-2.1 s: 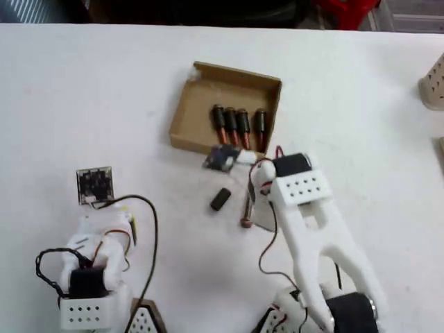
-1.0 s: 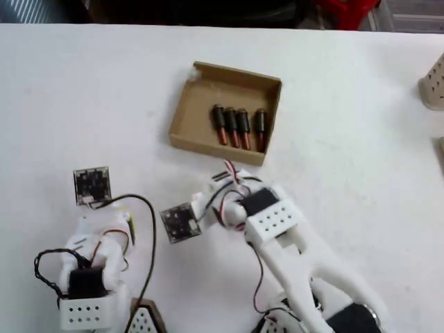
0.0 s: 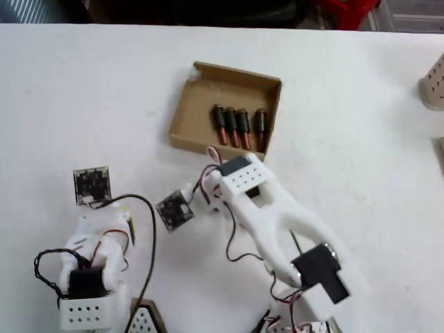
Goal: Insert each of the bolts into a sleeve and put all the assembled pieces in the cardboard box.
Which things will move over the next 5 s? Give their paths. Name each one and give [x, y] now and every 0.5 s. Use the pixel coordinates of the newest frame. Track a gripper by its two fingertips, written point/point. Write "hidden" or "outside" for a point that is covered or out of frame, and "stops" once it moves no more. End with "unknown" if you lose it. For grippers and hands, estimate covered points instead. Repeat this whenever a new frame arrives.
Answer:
copper bolt: hidden hidden hidden [248, 205] [248, 205] [248, 205] [248, 205] [248, 205] [224, 194] [200, 183] [172, 175]
left gripper: [114, 208]/[121, 208] [114, 208]/[121, 208] [114, 208]/[121, 208] [115, 203]/[122, 203] [117, 190]/[124, 190] [129, 180]/[137, 182] [184, 187]/[197, 192] [239, 194]/[256, 202] [216, 185]/[229, 188] [192, 175]/[202, 175] [163, 169]/[171, 164]
right gripper: [226, 204]/[217, 194] [248, 198]/[246, 189] [270, 192]/[275, 185] [306, 198]/[316, 193] [363, 222]/[373, 221] [407, 242]/[418, 244] [403, 248]/[414, 250] [398, 254]/[409, 256] [396, 253]/[407, 255] [394, 252]/[405, 255] [391, 252]/[402, 254]

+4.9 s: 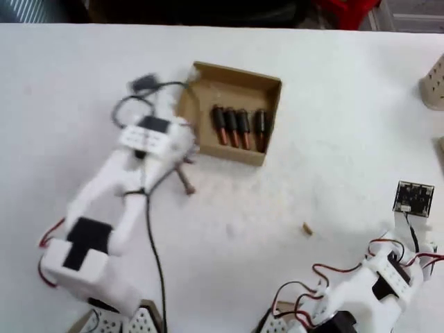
copper bolt: [181, 175] [134, 177] [125, 178] [125, 178] [125, 178] hidden hidden hidden [126, 174] [140, 193] [142, 194]
left gripper: [173, 168]/[180, 164] [124, 175]/[135, 160] [103, 172]/[128, 159] [113, 167]/[129, 181] [120, 170]/[138, 189] [126, 170]/[142, 189] [131, 171]/[145, 189] [132, 167]/[146, 179] [128, 153]/[144, 159] [136, 163]/[154, 169] [141, 173]/[159, 180]

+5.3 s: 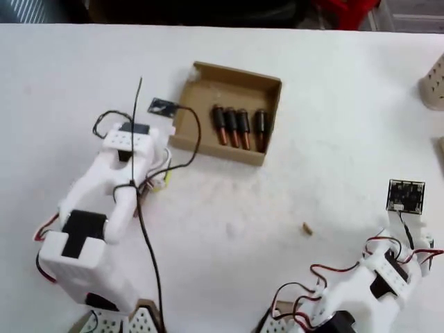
black sleeve: hidden hidden hidden hidden [268, 148] [233, 149] [225, 147] [207, 152] [205, 172] [211, 182] [213, 181]
copper bolt: [142, 196] [146, 198] hidden hidden hidden hidden hidden hidden hidden hidden [110, 126]
left gripper: [144, 180]/[162, 187] [147, 184]/[158, 187] [137, 179]/[148, 182] [128, 175]/[137, 177] [118, 171]/[126, 172] [117, 171]/[125, 172] [117, 171]/[125, 172] [116, 170]/[124, 171] [116, 169]/[124, 171] [112, 154]/[121, 155] [106, 128]/[115, 128]
right gripper: [388, 251]/[399, 253] [388, 251]/[399, 253] [345, 217]/[357, 218] [302, 183]/[315, 182] [259, 149]/[273, 146] [223, 150]/[240, 146] [215, 146]/[233, 143] [198, 153]/[214, 148] [196, 174]/[211, 168] [203, 183]/[218, 177] [205, 182]/[220, 176]

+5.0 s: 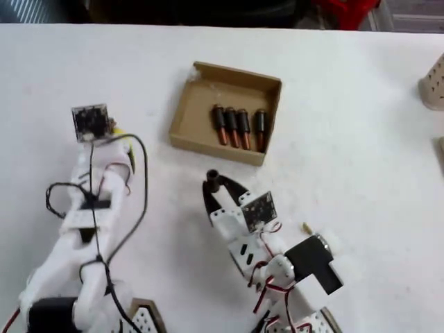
black sleeve: [213, 181] [206, 171] [193, 158] hidden hidden hidden hidden hidden hidden [187, 145] [187, 145]
copper bolt: [110, 126] [137, 122] [159, 123] [174, 120] [180, 115] [178, 110] [178, 113] [178, 122] [181, 134] [187, 137] [186, 138]
left gripper: [106, 128]/[115, 128] [132, 122]/[143, 121] [153, 122]/[166, 123] [168, 120]/[181, 121] [175, 116]/[188, 116] [172, 110]/[185, 110] [172, 113]/[185, 113] [172, 122]/[185, 123] [170, 133]/[189, 133] [162, 133]/[188, 132] [151, 128]/[166, 127]
right gripper: [205, 182]/[220, 176] [197, 172]/[212, 166] [185, 160]/[199, 154] [182, 154]/[196, 147] [181, 150]/[195, 143] [180, 149]/[194, 142] [180, 148]/[194, 141] [178, 147]/[193, 141] stops

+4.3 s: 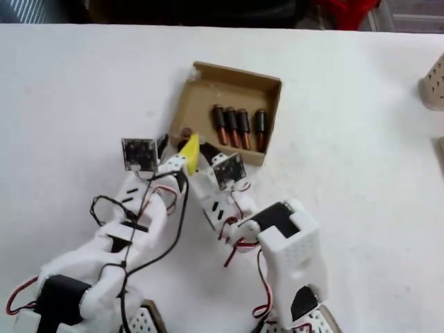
black sleeve: [187, 145] [187, 145] [187, 145] [187, 145] [188, 148] [215, 139] [232, 117] hidden hidden hidden [255, 109]
copper bolt: [187, 137] [186, 138] [186, 138] [186, 138] [188, 141] [215, 134] [232, 115] hidden hidden hidden [253, 116]
bolt with black sleeve: [220, 124] [220, 124] [220, 124] [220, 124] [220, 124] [220, 124] [220, 124] [220, 124] [220, 124] [214, 125] [205, 125]
bolt with black sleeve: [232, 126] [232, 126] [232, 126] [232, 126] [232, 126] [232, 126] [232, 126] [232, 126] [232, 126] [226, 127] [221, 127]
left gripper: [166, 135]/[196, 134] [155, 130]/[175, 129] [144, 125]/[153, 125] [110, 132]/[115, 132] [94, 171]/[99, 171] [98, 199]/[104, 199] [102, 207]/[108, 207] [105, 209]/[111, 209] stops
right gripper: [179, 144]/[194, 138] [179, 144]/[193, 138] [178, 144]/[193, 138] [178, 144]/[193, 138] [180, 147]/[195, 141] [206, 139]/[222, 134] [223, 120]/[240, 116] [236, 112]/[251, 109] [248, 113]/[262, 111] [243, 123]/[265, 113] [260, 104]/[280, 102]

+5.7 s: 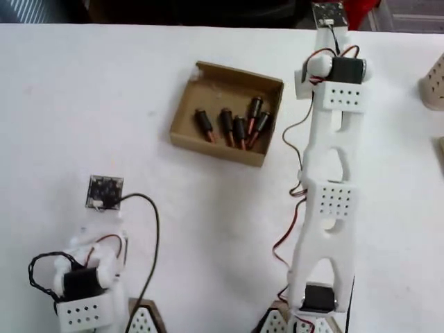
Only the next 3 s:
right gripper: [302, 92]/[321, 92] [313, 110]/[328, 108] [309, 153]/[325, 149] [297, 191]/[315, 187] [291, 202]/[309, 198] [297, 193]/[315, 192] [303, 184]/[320, 185]

